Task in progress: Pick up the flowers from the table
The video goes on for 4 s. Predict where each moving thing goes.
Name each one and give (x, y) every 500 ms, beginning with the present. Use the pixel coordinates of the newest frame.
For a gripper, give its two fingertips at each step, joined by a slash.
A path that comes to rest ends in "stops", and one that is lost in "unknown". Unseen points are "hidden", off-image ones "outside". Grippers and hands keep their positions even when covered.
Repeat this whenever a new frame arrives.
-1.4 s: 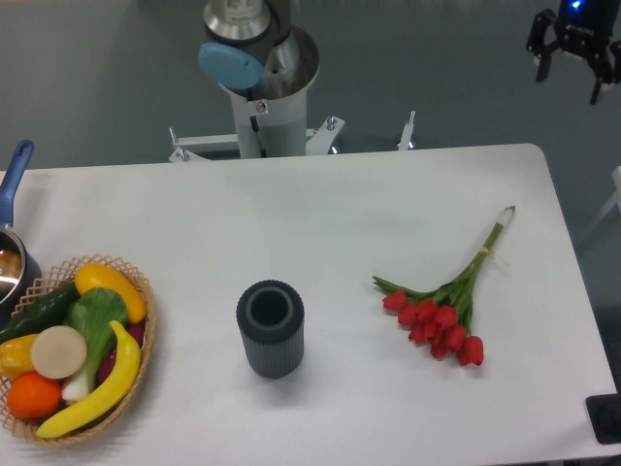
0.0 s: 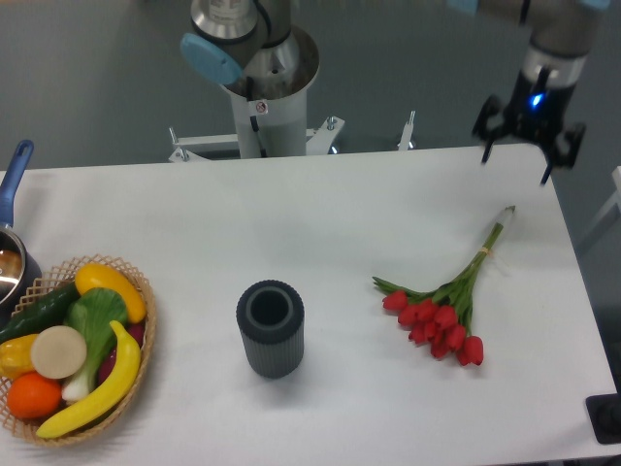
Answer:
red tulip bouquet: (452, 297) (452, 297) (452, 297) (452, 297) (452, 297) (452, 297) (456, 297) (464, 294) (486, 288)
gripper: (541, 176)/(486, 158) (510, 244)/(458, 224) (504, 275)/(456, 253) (495, 295)/(448, 271) (491, 293)/(446, 269) (482, 291)/(452, 275) (476, 288)/(460, 280) (483, 285)/(469, 278) (509, 285)/(494, 280)

